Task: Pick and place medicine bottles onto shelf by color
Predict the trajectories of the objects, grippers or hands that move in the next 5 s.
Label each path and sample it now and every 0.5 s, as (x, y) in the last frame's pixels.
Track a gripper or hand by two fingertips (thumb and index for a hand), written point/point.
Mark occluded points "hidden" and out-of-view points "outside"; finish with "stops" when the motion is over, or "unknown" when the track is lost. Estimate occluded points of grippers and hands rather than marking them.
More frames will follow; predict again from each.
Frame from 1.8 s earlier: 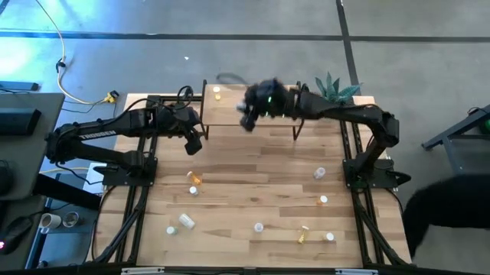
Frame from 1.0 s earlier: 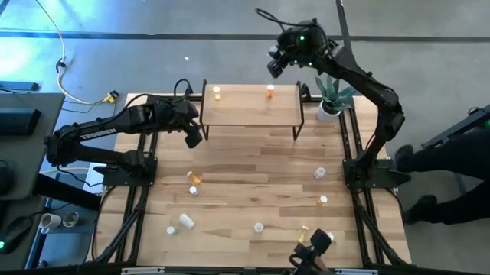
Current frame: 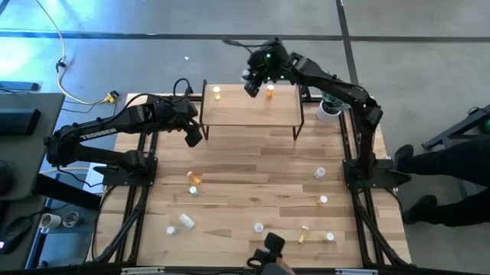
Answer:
small green bottle with white cap: (247, 76) (268, 70) (289, 72) (291, 85) (289, 90) hidden hidden hidden hidden hidden hidden
robot's right gripper: (243, 77)/(246, 72) (265, 71)/(268, 67) (289, 72)/(293, 68) (287, 88)/(290, 84) (287, 93)/(290, 89) stops

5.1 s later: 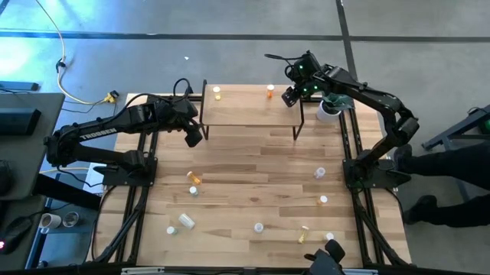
robot's left gripper: (198, 115)/(203, 124) (198, 117)/(203, 126) (199, 117)/(204, 126) (200, 127)/(204, 136) (197, 151)/(200, 160) (186, 185)/(186, 196) (181, 204)/(178, 216) (186, 213)/(182, 224) stops
robot's right gripper: (286, 94)/(293, 88) (286, 92)/(293, 87) (290, 84)/(297, 79) (289, 87)/(296, 81) (283, 99)/(289, 92) (276, 113)/(282, 106) (272, 135)/(276, 128) (271, 139)/(276, 132) stops

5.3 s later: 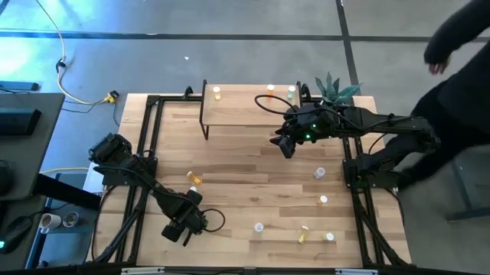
white medicine bottle: hidden hidden (219, 200) (238, 155) (247, 120) (245, 103) (240, 99) (240, 95) stops
human hand: (443, 72)/(434, 74) (445, 40)/(436, 41) outside outside outside outside outside outside outside outside outside
robot's left gripper: (187, 216)/(182, 224) (193, 219)/(189, 226) (218, 196)/(215, 204) (240, 153)/(240, 160) (251, 115)/(253, 122) (245, 99)/(249, 106) (242, 95)/(246, 101) stops
robot's right gripper: (270, 141)/(275, 134) (270, 141)/(275, 134) (270, 138)/(275, 130) (263, 113)/(268, 104) (264, 73)/(267, 61) (246, 83)/(247, 73) (240, 92)/(241, 82) (238, 94)/(240, 85) stops

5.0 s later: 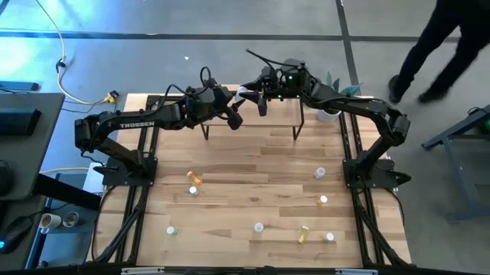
white medicine bottle: (240, 94) (240, 94) (247, 80) (247, 71) (243, 86) (243, 92) stops
robot's left gripper: (240, 93)/(245, 100) (240, 93)/(245, 100) (234, 87)/(243, 98) (220, 72)/(231, 82) (217, 72)/(228, 82) (216, 72)/(227, 82) (216, 72)/(227, 82) (216, 72)/(227, 82) (216, 72)/(227, 82) (215, 75)/(226, 85) (209, 91)/(218, 102)
robot's right gripper: (239, 94)/(241, 88) (240, 92)/(241, 87) (244, 80)/(247, 75) (242, 71)/(245, 66) (238, 86)/(241, 82) (239, 92)/(241, 88) (239, 93)/(241, 88) (239, 93)/(242, 88) (239, 94)/(243, 86) (240, 87)/(244, 79) (245, 92)/(248, 83)

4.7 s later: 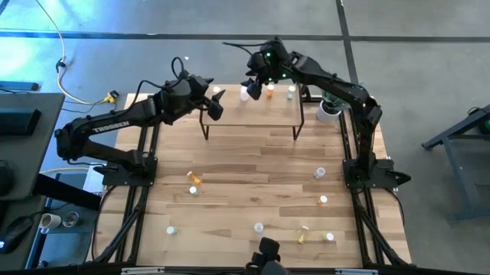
robot's left gripper: (214, 79)/(224, 90) (206, 100)/(215, 112) (205, 130)/(211, 143) (200, 161)/(202, 175) (198, 173)/(199, 188) (198, 174)/(199, 189) (198, 174)/(199, 189) (199, 174)/(199, 189) (199, 174)/(199, 189) (199, 174)/(200, 189) (199, 158)/(202, 172)
robot's right gripper: (241, 85)/(245, 76) (251, 104)/(253, 95) (250, 121)/(254, 112) (248, 142)/(254, 133) (256, 183)/(261, 173) (266, 222)/(268, 210) (262, 232)/(261, 220) (258, 233)/(258, 220) (258, 233)/(257, 222) (257, 228)/(257, 222) (242, 194)/(243, 188)

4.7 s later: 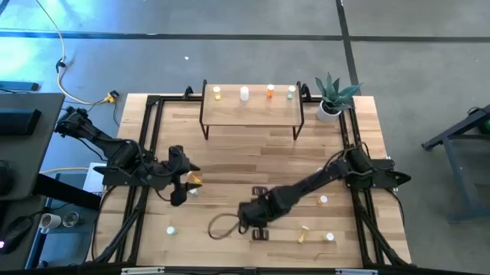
white medicine bottle: hidden hidden (233, 109) (234, 88) (240, 99) (243, 104) stops
robot's left gripper: (200, 170)/(202, 185) (198, 147)/(202, 161) (193, 125)/(201, 138) (184, 103)/(196, 113) (181, 99)/(193, 107) stops
robot's right gripper: (252, 219)/(252, 213) (237, 172)/(239, 166) (233, 111)/(235, 105) (233, 82)/(236, 76) (241, 103)/(243, 98) (244, 107)/(245, 102) (244, 107)/(245, 102) (245, 108)/(247, 103) (244, 109)/(246, 101) (242, 106)/(244, 99) (239, 100)/(241, 92)

